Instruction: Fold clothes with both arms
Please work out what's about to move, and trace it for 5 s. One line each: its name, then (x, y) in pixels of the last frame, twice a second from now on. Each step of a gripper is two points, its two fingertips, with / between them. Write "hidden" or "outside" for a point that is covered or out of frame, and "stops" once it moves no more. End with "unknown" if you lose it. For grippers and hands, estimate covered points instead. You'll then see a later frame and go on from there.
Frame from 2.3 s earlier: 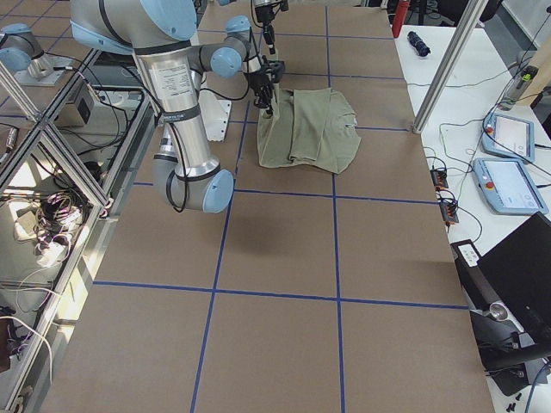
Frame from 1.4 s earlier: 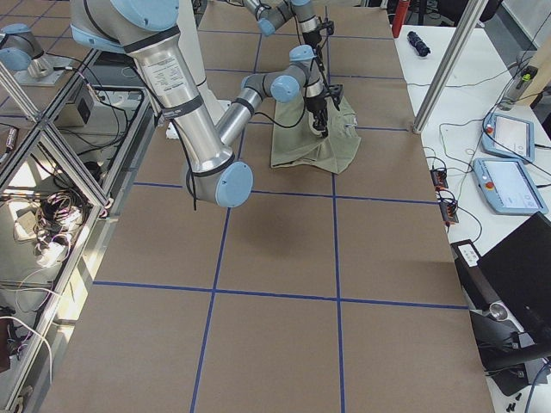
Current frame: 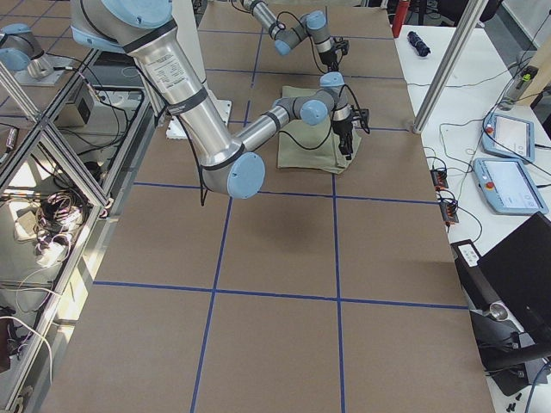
olive green shirt: (318, 130) (318, 130) (318, 130) (317, 130) (316, 128) (314, 127) (313, 125) (330, 115) (338, 111) (345, 109) (348, 108)
robot's left gripper: (338, 82)/(337, 87) (327, 73)/(323, 81) (303, 84)/(301, 88) (293, 89)/(291, 94) (290, 90)/(289, 92) (288, 89)/(288, 89) (302, 79)/(302, 79) (347, 72)/(347, 72) (375, 68)/(375, 69) (378, 63)/(375, 70) (372, 59)/(367, 69)
robot's right gripper: (350, 154)/(349, 160) (348, 144)/(347, 158) (348, 142)/(347, 157) (348, 142)/(347, 156) (348, 142)/(347, 156) (348, 142)/(346, 156) (347, 142)/(346, 156) (347, 141)/(346, 156) (347, 140)/(346, 155) (347, 130)/(344, 145) (336, 123)/(331, 136)

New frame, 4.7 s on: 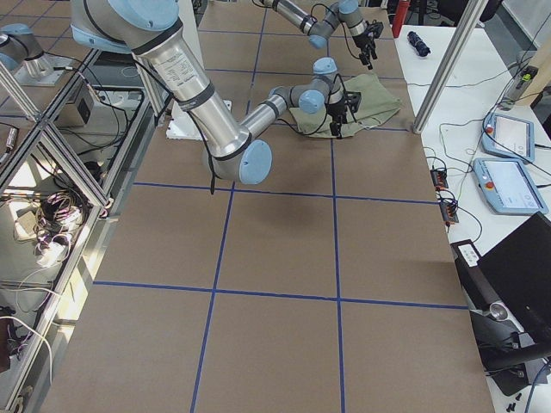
olive green shirt: (348, 108) (348, 108) (349, 108) (350, 108) (346, 109) (335, 115) (321, 121) (317, 123) (312, 124) stops
robot's left gripper: (375, 61)/(371, 70) (371, 60)/(366, 70) (369, 62)/(363, 71) (368, 62)/(363, 72) (367, 63)/(362, 72) (366, 63)/(361, 73) (366, 64)/(360, 73) (366, 64)/(360, 74) (365, 65)/(359, 74) (363, 67)/(357, 76) (361, 69)/(356, 77)
robot's right gripper: (344, 125)/(340, 139) (332, 126)/(327, 138) (325, 133)/(321, 142) (323, 133)/(319, 141) (321, 135)/(320, 135) (308, 132)/(308, 132) (272, 129)/(272, 130) (260, 130)/(260, 131) (262, 124)/(259, 134) (258, 126)/(261, 137) (255, 130)/(259, 137)

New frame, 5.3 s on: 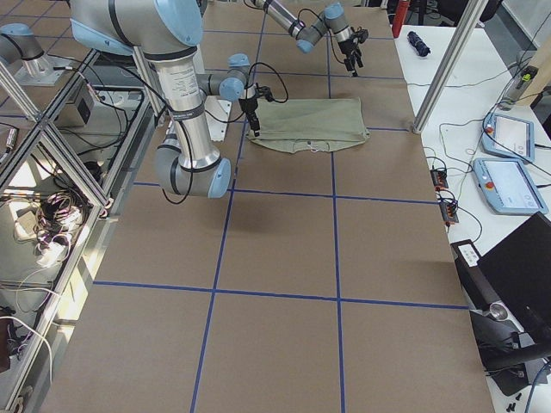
robot's right gripper: (254, 130)/(257, 136) (254, 130)/(257, 135) (254, 132)/(255, 133) (253, 133)/(253, 133) (252, 140)/(252, 140) (245, 148)/(245, 148) (256, 132)/(255, 141) (283, 122)/(283, 135) (293, 133)/(296, 145) (289, 140)/(292, 152) (293, 146)/(296, 157)

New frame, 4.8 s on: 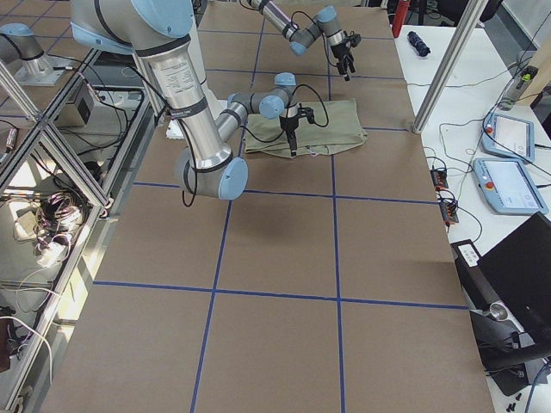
robot's left gripper: (353, 74)/(348, 82) (352, 74)/(347, 82) (352, 75)/(347, 83) (352, 75)/(347, 83) (345, 77)/(341, 83) (308, 78)/(306, 80) (273, 85)/(273, 86) (256, 98)/(260, 100) (248, 104)/(251, 107) stops
robot's right gripper: (290, 144)/(293, 156) (297, 147)/(301, 158) (302, 154)/(306, 165) (311, 156)/(316, 168) (314, 139)/(316, 155) (294, 137)/(291, 155) (281, 132)/(275, 151) stops

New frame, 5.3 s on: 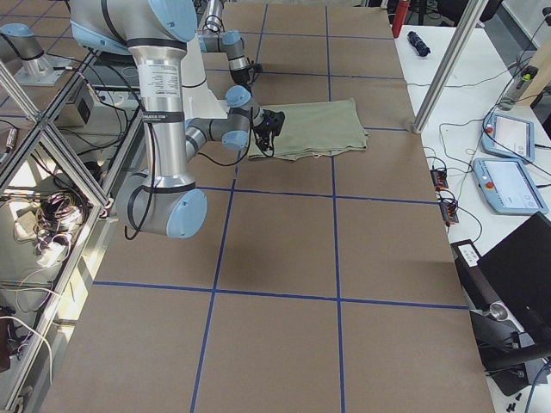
olive green shirt: (307, 130) (307, 130) (307, 130) (307, 130) (307, 130) (307, 130) (307, 130) (307, 130) (307, 129) (305, 127) (291, 119)
robot's left gripper: (248, 108)/(251, 110) (249, 109)/(251, 111) (249, 109)/(251, 111) (250, 111)/(250, 111) (250, 110)/(251, 110) (250, 110)/(251, 110) (250, 110)/(251, 110) (250, 110)/(250, 110) (250, 110)/(250, 110) (250, 105)/(251, 105) (245, 74)/(245, 74)
robot's right gripper: (278, 130)/(272, 149) (278, 130)/(271, 149) (278, 130)/(271, 149) (275, 131)/(269, 150) (267, 133)/(258, 149) (260, 134)/(249, 148) (259, 137)/(249, 151) (261, 137)/(252, 149) (260, 137)/(255, 144) (258, 138)/(258, 138) (251, 108)/(250, 109)

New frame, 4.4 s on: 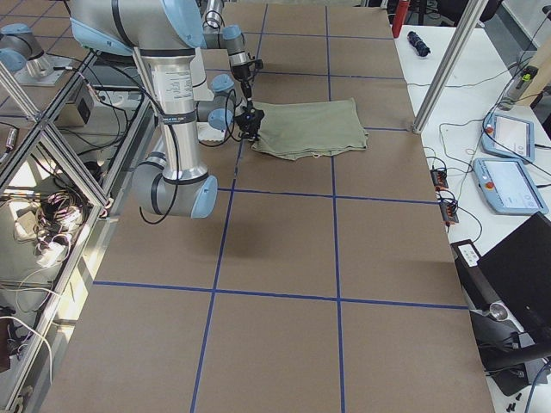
olive green shirt: (308, 129) (294, 120) (285, 115) (291, 117) (296, 120) (298, 121) stops
robot's left gripper: (251, 107)/(251, 108) (247, 81)/(247, 81) (243, 59)/(243, 59) (274, 70)/(274, 71) (310, 81)/(310, 81) (319, 90)/(319, 91) (320, 85)/(319, 91) (322, 77)/(319, 85) stops
robot's right gripper: (258, 139)/(258, 140) (254, 116)/(253, 116) (244, 95)/(244, 96) (273, 105)/(272, 106) (306, 116)/(306, 117) (320, 125)/(319, 126) (325, 116)/(320, 124) (313, 111)/(307, 124) (313, 123)/(309, 135) (338, 139)/(335, 149) (350, 137)/(349, 149)

